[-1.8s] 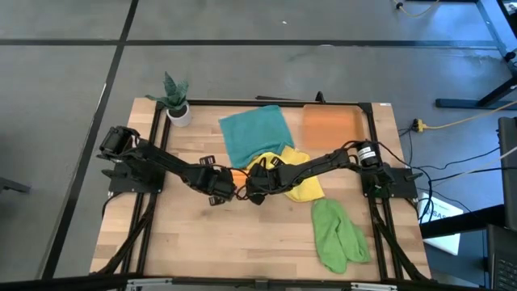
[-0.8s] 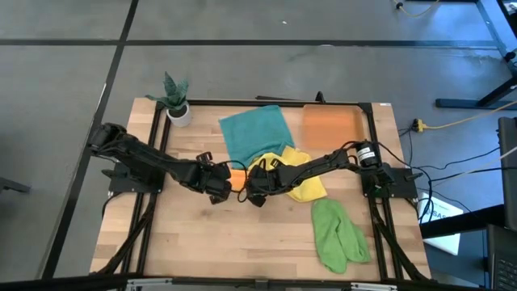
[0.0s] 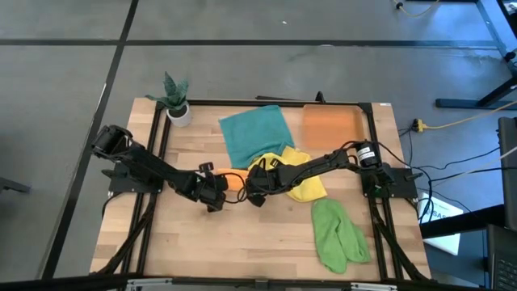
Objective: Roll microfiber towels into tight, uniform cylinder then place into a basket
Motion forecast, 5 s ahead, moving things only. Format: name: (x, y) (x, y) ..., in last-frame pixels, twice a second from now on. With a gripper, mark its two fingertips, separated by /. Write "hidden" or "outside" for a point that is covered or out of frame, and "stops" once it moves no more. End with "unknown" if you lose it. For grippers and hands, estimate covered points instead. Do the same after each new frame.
robot's right gripper: (260, 180)/(260, 180) (259, 181)/(259, 181) (254, 181)/(255, 179) (259, 183)/(259, 182) (260, 183)/(261, 183) (260, 184)/(260, 183) (258, 186)/(261, 181) (251, 180)/(254, 174) (251, 192)/(251, 185) (246, 193)/(246, 187) (245, 196)/(245, 185)

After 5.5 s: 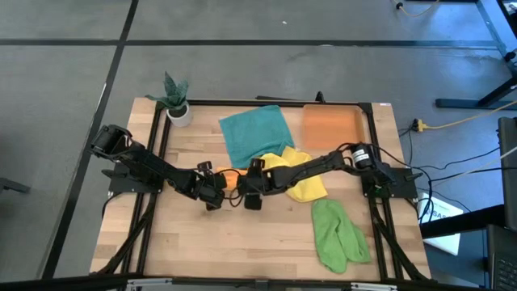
robot's left gripper: (217, 184)/(218, 186) (218, 184)/(218, 186) (218, 184)/(218, 186) (218, 184)/(218, 186) (218, 183)/(218, 186) (218, 183)/(218, 186) (218, 183)/(218, 185) (213, 187)/(214, 189) (209, 192)/(209, 194) stops
robot's right gripper: (245, 188)/(246, 176) (245, 190)/(247, 179) (247, 194)/(248, 184) (248, 190)/(248, 189) (248, 190)/(248, 189) (248, 189)/(248, 188) (247, 189)/(248, 188) (246, 187)/(246, 186) (240, 186)/(240, 185) stops

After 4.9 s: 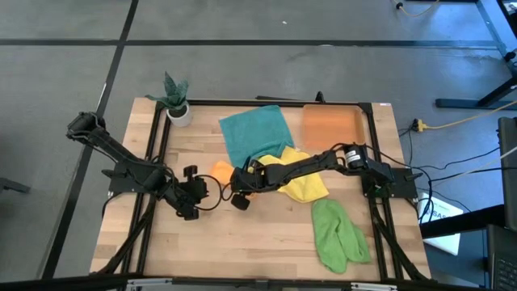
orange microfiber towel: (233, 179) (233, 177) (248, 164) (273, 143) (303, 122) (318, 120) (316, 122) (315, 123) stops
orange plastic basket: (334, 127) (334, 127) (334, 127) (334, 127) (334, 127) (334, 127) (333, 126) (332, 124) (331, 119) stops
robot's left gripper: (208, 193)/(208, 196) (208, 193)/(208, 196) (208, 193)/(208, 196) (213, 186)/(213, 188) stops
robot's right gripper: (239, 185)/(239, 184) (239, 182)/(240, 181) (246, 172)/(246, 171) (274, 150)/(276, 149) (306, 124)/(308, 123) (319, 124)/(320, 123) (314, 124)/(315, 123) (310, 127)/(312, 126) (308, 128)/(310, 127) stops

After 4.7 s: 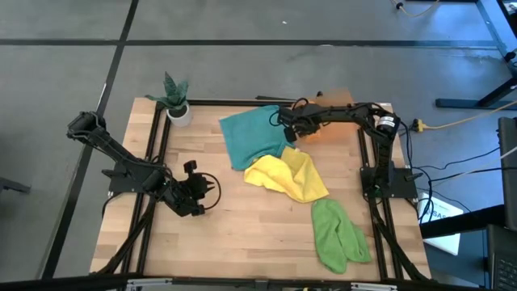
robot's left gripper: (214, 184)/(214, 187) (214, 184)/(214, 187) (214, 184)/(214, 187) (214, 184)/(214, 187) (214, 184)/(214, 187) (214, 184)/(214, 187) (214, 184)/(214, 187) (214, 184)/(214, 187) (216, 179)/(217, 182) (222, 174)/(222, 177) (227, 173)/(227, 176)
robot's right gripper: (305, 130)/(311, 128) (307, 127)/(313, 125) (324, 118)/(330, 116) (331, 120)/(337, 118) (324, 119)/(330, 118) (320, 121)/(325, 120) (311, 121)/(316, 119) (314, 111)/(320, 110) (303, 114)/(309, 111) (282, 160)/(287, 155) (267, 192)/(269, 185)

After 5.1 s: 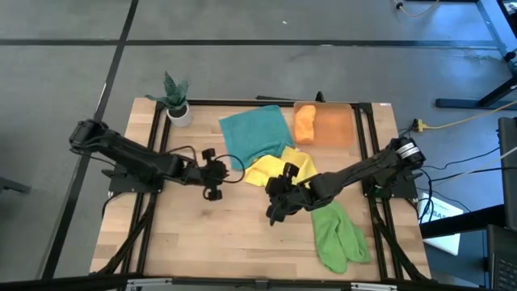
teal microfiber towel: (256, 136) (256, 136) (255, 137) (245, 144) (226, 161) (219, 170) (213, 179) (208, 184) stops
yellow microfiber towel: (290, 175) (290, 175) (289, 175) (284, 179) (277, 186) (278, 183) (279, 181) (280, 180) stops
robot's left gripper: (229, 172)/(229, 174) (234, 158)/(235, 160) (235, 161)/(235, 163) (226, 173)/(226, 175) (205, 189)/(205, 191) (196, 203)/(196, 205) (199, 213)/(199, 216) (199, 214)/(198, 216) (195, 216)/(195, 219) (194, 217)/(193, 220) (192, 220)/(191, 222)
robot's right gripper: (267, 192)/(269, 185) (267, 191)/(269, 184) (267, 191)/(269, 184) (267, 191)/(270, 184) (267, 189)/(270, 182) (273, 184)/(275, 179) (278, 176)/(281, 170) (262, 173)/(264, 167) (247, 182)/(248, 176) (238, 182)/(238, 176) (243, 182)/(244, 176)

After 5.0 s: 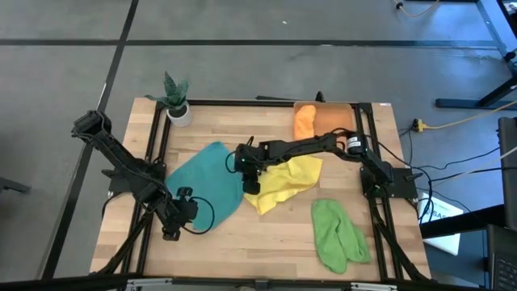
teal microfiber towel: (208, 184) (208, 184) (208, 184) (207, 184) (204, 186) (201, 188) (202, 189) (201, 189) (199, 191) (199, 194) (200, 195)
robot's left gripper: (192, 220)/(191, 222) (192, 219)/(191, 222) (194, 217)/(194, 219) (192, 221)/(192, 223) (191, 216)/(191, 219) (194, 212)/(194, 215) (183, 204)/(183, 206) (184, 199)/(185, 201) (189, 197)/(190, 199) (184, 204)/(185, 206) (176, 201)/(176, 203)
robot's right gripper: (243, 182)/(244, 176) (247, 187)/(247, 182) (246, 183)/(246, 183) (242, 177)/(242, 177) (224, 189)/(224, 189) (220, 191)/(220, 191) (222, 192)/(222, 192) (221, 191)/(221, 191) (213, 196)/(213, 196) stops

